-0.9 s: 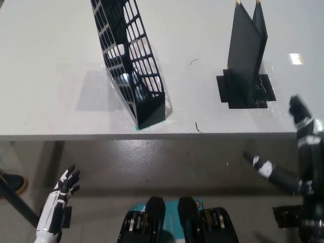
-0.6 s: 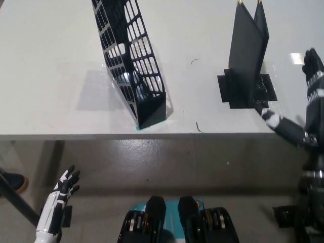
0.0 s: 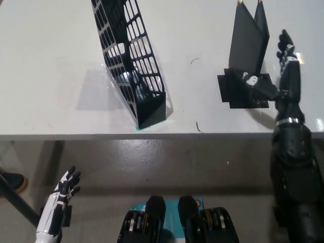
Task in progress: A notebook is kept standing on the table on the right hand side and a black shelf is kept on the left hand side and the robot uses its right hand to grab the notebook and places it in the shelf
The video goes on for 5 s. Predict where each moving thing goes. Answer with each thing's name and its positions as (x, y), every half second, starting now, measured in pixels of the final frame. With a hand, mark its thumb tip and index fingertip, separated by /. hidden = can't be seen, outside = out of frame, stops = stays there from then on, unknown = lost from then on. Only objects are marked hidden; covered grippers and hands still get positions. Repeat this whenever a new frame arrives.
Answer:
black notebook: (248, 51) (248, 49) (242, 55) (249, 44) (252, 35) (242, 4) hidden (146, 4) (139, 24) (131, 44) (127, 53)
right robot hand: (231, 70)/(285, 30) (225, 42)/(265, 25) (238, 42)/(268, 43) (250, 26)/(279, 32) (254, 18)/(286, 25) (245, 0)/(286, 0) outside (149, 2)/(175, 0) (134, 11)/(162, 2) (109, 17)/(147, 1) (101, 7)/(150, 0)

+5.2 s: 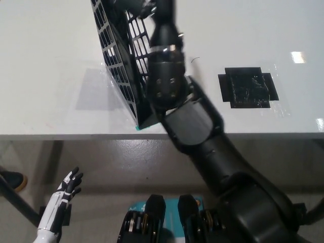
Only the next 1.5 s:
right robot hand: (104, 0)/(156, 0) (172, 0)/(243, 0) (255, 80)/(323, 43) (239, 154)/(288, 109)

